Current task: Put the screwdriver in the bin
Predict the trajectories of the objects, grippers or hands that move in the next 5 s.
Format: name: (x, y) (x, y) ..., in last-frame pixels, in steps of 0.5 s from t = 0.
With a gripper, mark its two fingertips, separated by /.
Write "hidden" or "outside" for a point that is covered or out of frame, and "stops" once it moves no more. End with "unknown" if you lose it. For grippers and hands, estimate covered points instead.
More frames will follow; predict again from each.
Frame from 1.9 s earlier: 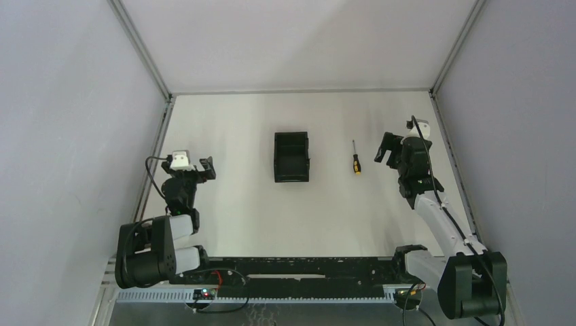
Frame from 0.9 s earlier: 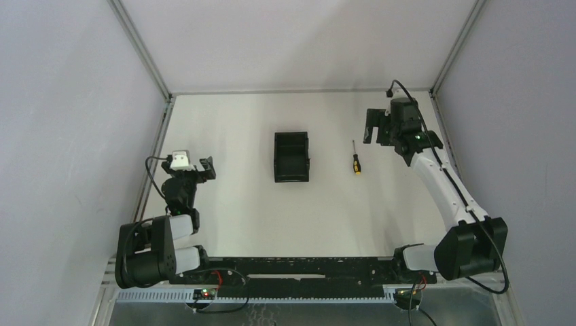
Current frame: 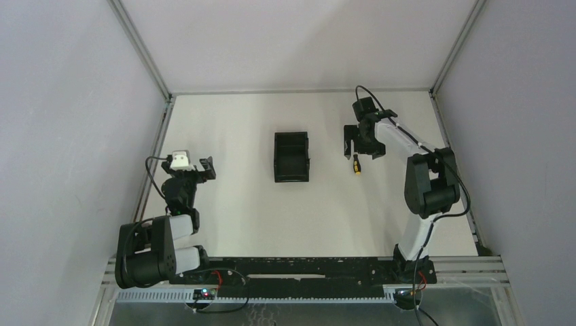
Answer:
yellow and black screwdriver: (356, 159) (356, 159) (356, 159) (354, 157) (354, 154) (350, 135) (341, 115) (325, 113) (308, 123) (297, 134) (295, 143)
right gripper: (347, 158)/(375, 158) (347, 163)/(370, 163) (350, 166)/(363, 166) (352, 167)/(360, 167) (353, 164)/(359, 163) (349, 145)/(356, 144) (340, 127)/(347, 127) (323, 124)/(330, 124) (306, 133)/(314, 133) (295, 142)/(303, 141) (294, 150)/(301, 148)

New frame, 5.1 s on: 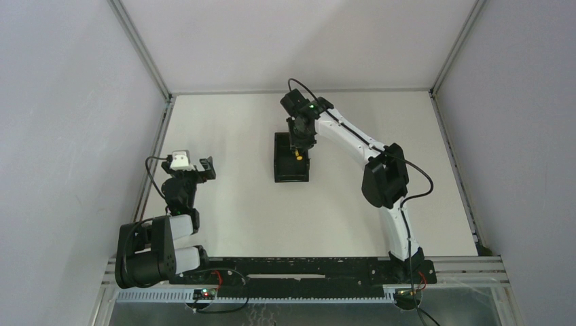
yellow and black screwdriver: (294, 144) (291, 150) (290, 155) (290, 158) (291, 160) (291, 162) stops
right gripper: (293, 151)/(301, 150) (291, 156)/(298, 154) (289, 160)/(296, 158) (290, 164)/(297, 162) (291, 166)/(298, 163) (292, 168)/(298, 165) (291, 169)/(298, 166) (290, 169)/(301, 165) (287, 169)/(306, 161) (285, 159)/(308, 150) (296, 130)/(325, 123)

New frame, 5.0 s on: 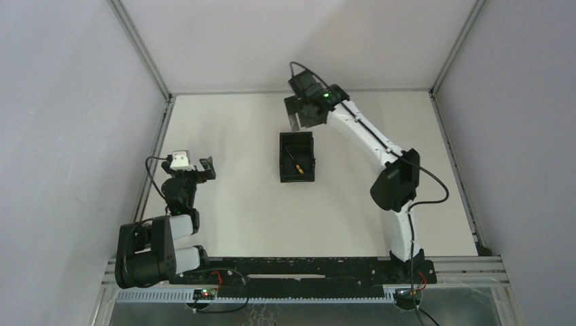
right gripper: (294, 130)/(323, 122) (340, 124)/(372, 124) (360, 160)/(391, 161) (360, 163)/(392, 164) stops

